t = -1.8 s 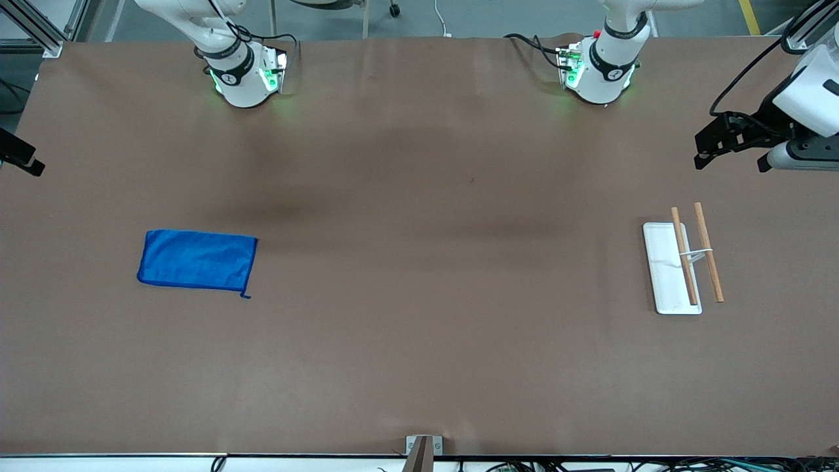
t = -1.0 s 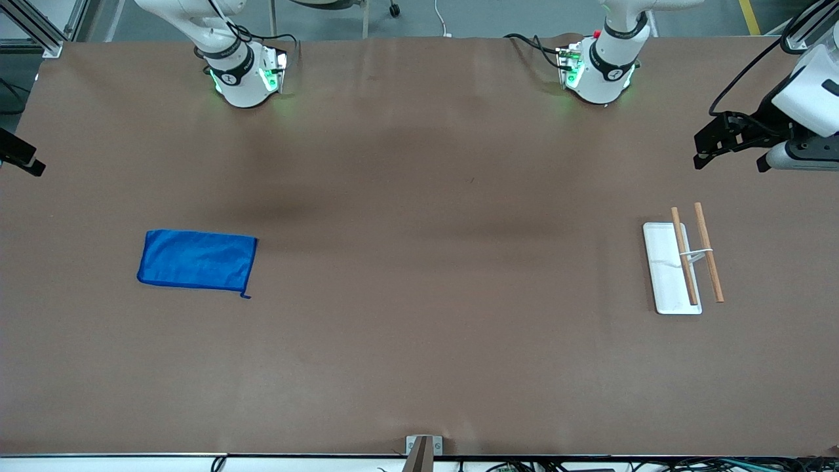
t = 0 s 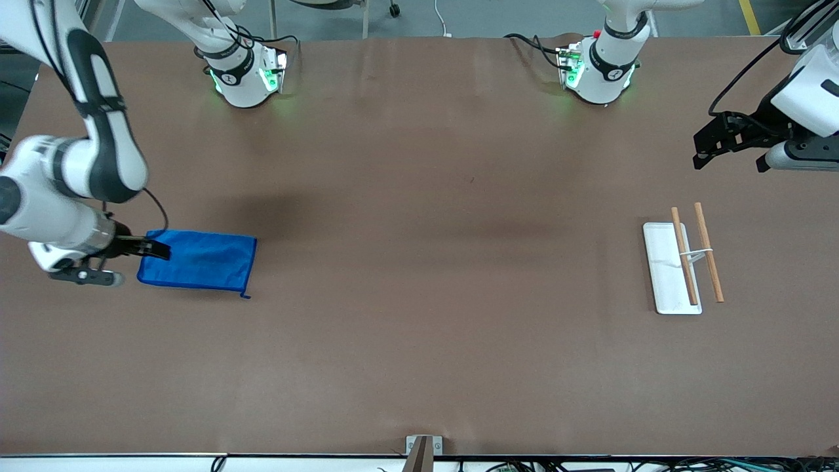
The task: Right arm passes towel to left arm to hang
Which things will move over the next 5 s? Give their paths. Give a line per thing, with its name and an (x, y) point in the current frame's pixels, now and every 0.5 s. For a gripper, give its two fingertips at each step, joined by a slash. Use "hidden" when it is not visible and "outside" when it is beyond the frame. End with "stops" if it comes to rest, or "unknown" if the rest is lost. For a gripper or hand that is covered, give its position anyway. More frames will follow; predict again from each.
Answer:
blue towel: (198, 260) (198, 260) (198, 260) (199, 260) (195, 262) (232, 261) (304, 250) (355, 230) (406, 210) (426, 203) (427, 201)
robot's left gripper: (697, 165)/(756, 168) (697, 165)/(756, 168) (696, 165)/(754, 168) (696, 165)/(754, 168) (696, 165)/(754, 168) (697, 170)/(755, 173) (646, 176)/(698, 187) (577, 175)/(612, 189) (515, 180)/(532, 195) (479, 182)/(484, 200) (459, 189)/(457, 205)
robot's right gripper: (128, 251)/(165, 255) (163, 261)/(195, 263) (174, 261)/(197, 263) (181, 257)/(183, 257) (165, 257)/(167, 257) (204, 258)/(206, 258) (309, 244)/(310, 244) (391, 207)/(393, 207) (414, 190)/(415, 189) stops

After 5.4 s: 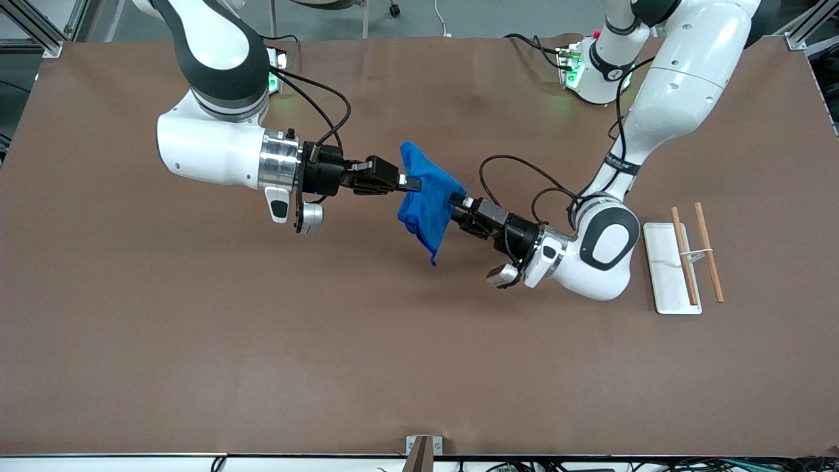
blue towel: (429, 201) (431, 201) (436, 206) (468, 225) (522, 237) (581, 235) (597, 229) (596, 221) (644, 220) (681, 253) (712, 258)
robot's left gripper: (449, 196)/(442, 208) (444, 194)/(435, 203) (447, 201)/(446, 202) (461, 206)/(461, 206) (527, 223)/(528, 224) (593, 222)/(595, 224) (608, 197)/(611, 198) (599, 196)/(601, 197) (652, 193)/(655, 194) (693, 238)/(695, 238) (715, 254)/(718, 254)
robot's right gripper: (419, 186)/(420, 185) (419, 186)/(420, 185) (420, 186)/(421, 185) (375, 212)/(392, 201) (229, 250)/(263, 242) (97, 254)/(137, 260) outside/(42, 213) outside/(12, 170) outside/(33, 169) stops

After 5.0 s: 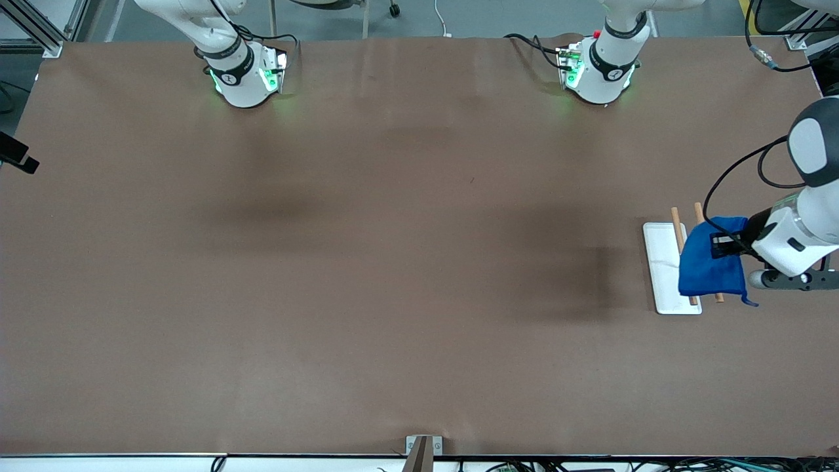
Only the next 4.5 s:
robot's left gripper: (715, 254)/(718, 254) (717, 247)/(719, 247) (718, 246)/(720, 245) (718, 249)/(735, 245) (715, 259)/(752, 252) (688, 253)/(730, 252) (661, 221)/(712, 221) (681, 178)/(738, 178) stops

